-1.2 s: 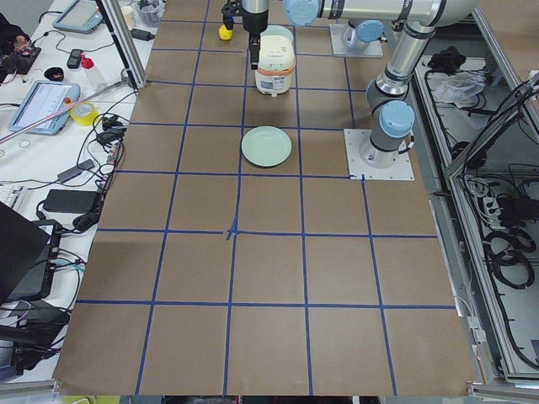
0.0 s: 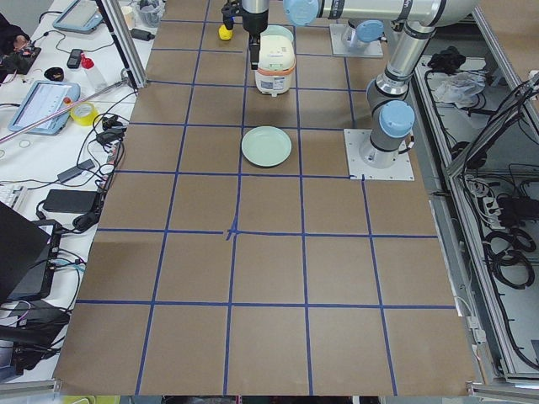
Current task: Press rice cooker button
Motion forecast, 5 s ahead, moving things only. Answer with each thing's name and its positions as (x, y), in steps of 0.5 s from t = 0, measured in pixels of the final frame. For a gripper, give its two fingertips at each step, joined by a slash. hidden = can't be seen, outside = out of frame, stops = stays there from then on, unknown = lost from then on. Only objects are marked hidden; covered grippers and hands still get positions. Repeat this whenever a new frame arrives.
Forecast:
right gripper: (258, 20)/(258, 19) (258, 20)/(258, 19) (258, 20)/(258, 19) (259, 20)/(259, 19) (263, 22)/(263, 21) (265, 26)/(265, 26) (268, 31)/(267, 30) (270, 35)/(269, 34) (271, 37)/(270, 36) (271, 38)/(271, 37) (268, 33)/(267, 33)

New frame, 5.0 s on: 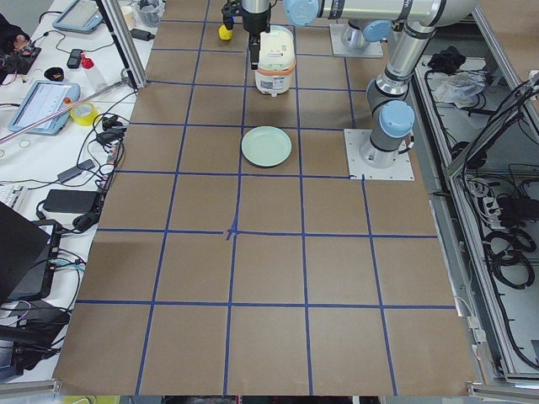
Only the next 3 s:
right gripper: (268, 34)/(267, 33) (265, 29)/(265, 28) (263, 26)/(263, 25) (261, 23)/(261, 22) (259, 21)/(259, 20) stops

